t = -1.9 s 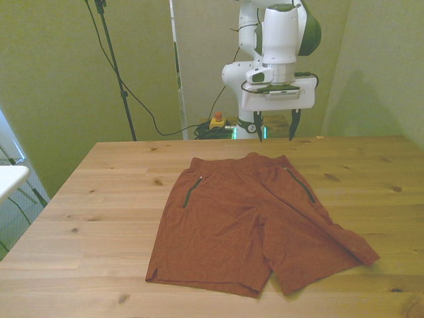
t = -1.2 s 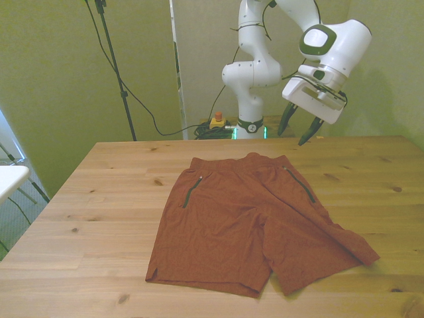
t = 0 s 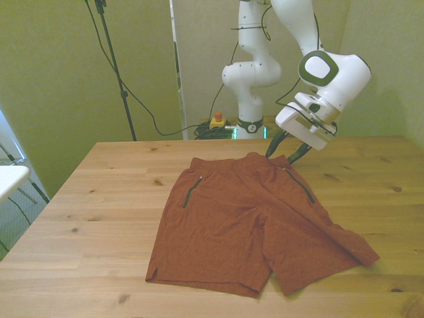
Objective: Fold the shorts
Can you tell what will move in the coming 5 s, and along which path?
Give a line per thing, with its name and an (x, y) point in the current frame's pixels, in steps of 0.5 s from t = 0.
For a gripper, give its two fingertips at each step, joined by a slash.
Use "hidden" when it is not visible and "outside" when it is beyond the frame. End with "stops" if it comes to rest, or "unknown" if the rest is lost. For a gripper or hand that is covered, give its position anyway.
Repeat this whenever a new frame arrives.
rust-red shorts: (252, 227) (252, 227) (252, 227) (254, 223) (249, 222) (240, 222) (230, 222) stops
gripper: (269, 155)/(286, 164) (274, 158)/(287, 164) (278, 161)/(284, 164) (284, 150)/(284, 150) (232, 127)/(232, 127) (196, 143)/(196, 143) (188, 154)/(192, 155) (186, 139)/(202, 143) (259, 143)/(279, 149) (280, 164)/(298, 168) (275, 172)/(294, 177)

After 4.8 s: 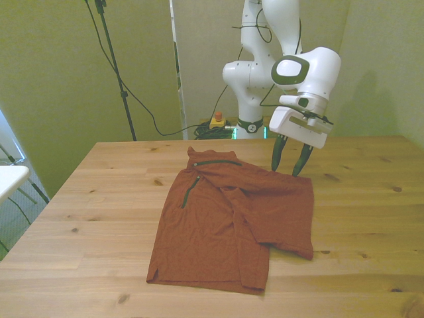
gripper: (275, 169)/(294, 174) (287, 169)/(306, 173) (286, 169)/(304, 174) (279, 175)/(298, 179) (275, 182)/(297, 188) (293, 188)/(314, 193) (285, 188)/(307, 194) (276, 187)/(299, 194) (285, 190)/(301, 195) (291, 193)/(297, 195) (280, 181)/(280, 181)

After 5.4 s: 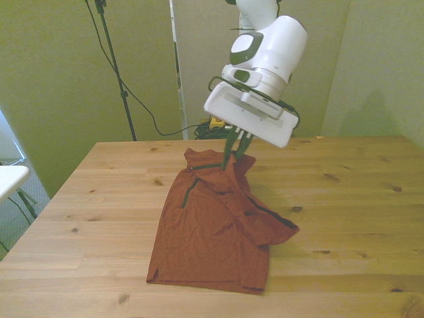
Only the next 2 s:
rust-red shorts: (214, 225) (205, 227) (196, 228) (195, 230) (195, 231)
gripper: (224, 169)/(224, 169) (168, 173)/(168, 173) (147, 177)/(148, 177) (145, 172)/(158, 178) (238, 153)/(260, 153)

